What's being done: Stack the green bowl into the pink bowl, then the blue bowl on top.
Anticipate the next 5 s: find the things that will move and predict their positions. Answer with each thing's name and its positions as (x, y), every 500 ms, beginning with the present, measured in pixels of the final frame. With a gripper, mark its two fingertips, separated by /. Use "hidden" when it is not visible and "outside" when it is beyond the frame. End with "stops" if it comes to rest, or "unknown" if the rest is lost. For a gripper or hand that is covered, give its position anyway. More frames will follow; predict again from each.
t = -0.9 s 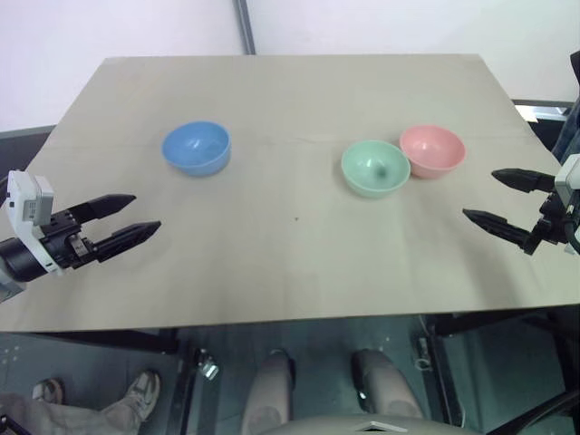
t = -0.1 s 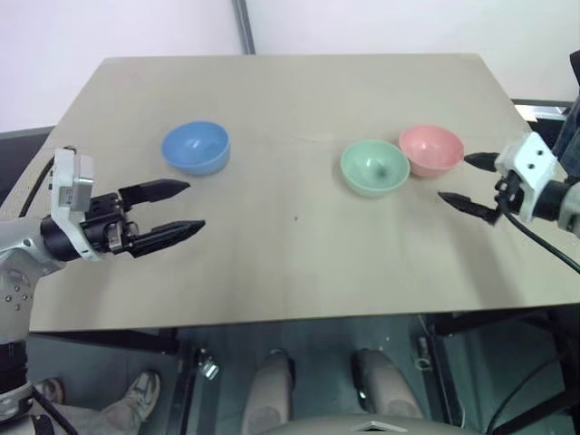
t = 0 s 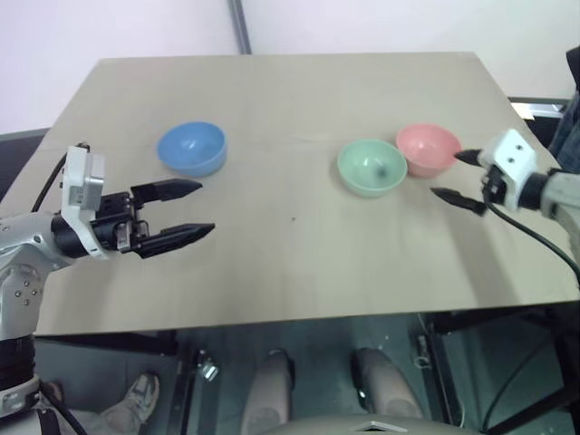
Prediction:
pink bowl: (429, 150) (431, 147) (459, 155) (347, 182) (296, 197) (289, 201) stops
green bowl: (372, 168) (370, 168) (376, 168) (372, 167) (371, 167) (368, 167) (341, 178) (284, 203) (278, 204) (283, 200) (288, 197)
left gripper: (203, 185)/(216, 226) (227, 200)/(238, 245) (227, 195)/(240, 239) (205, 208)/(218, 248) (193, 215)/(207, 255) (195, 213)/(209, 253) (195, 211)/(208, 252) (177, 197)/(198, 232) (178, 181)/(197, 214) (183, 164)/(200, 198) (187, 151)/(199, 184)
right gripper: (453, 155)/(430, 188) (420, 169)/(413, 186) (449, 183)/(443, 192) (343, 210)/(339, 220) (308, 193)/(305, 222) (341, 179)/(337, 212) (336, 184)/(333, 204) (283, 185)/(281, 219) (295, 178)/(290, 215) (324, 169)/(314, 207) (346, 153)/(333, 193)

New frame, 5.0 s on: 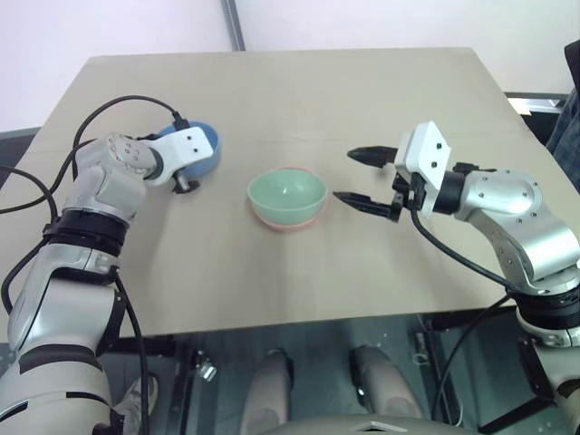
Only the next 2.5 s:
blue bowl: (186, 150) (183, 148) (252, 137) (288, 171) (291, 180) (289, 179)
left gripper: (187, 151)/(199, 184) (185, 164)/(194, 179) (252, 164)/(258, 175) (285, 169)/(283, 202) (252, 161)/(265, 199) (211, 169)/(235, 209)
right gripper: (346, 153)/(333, 193) (354, 141)/(336, 179) (369, 145)/(350, 181) (384, 147)/(364, 180) (388, 160)/(367, 197) (402, 181)/(387, 227)

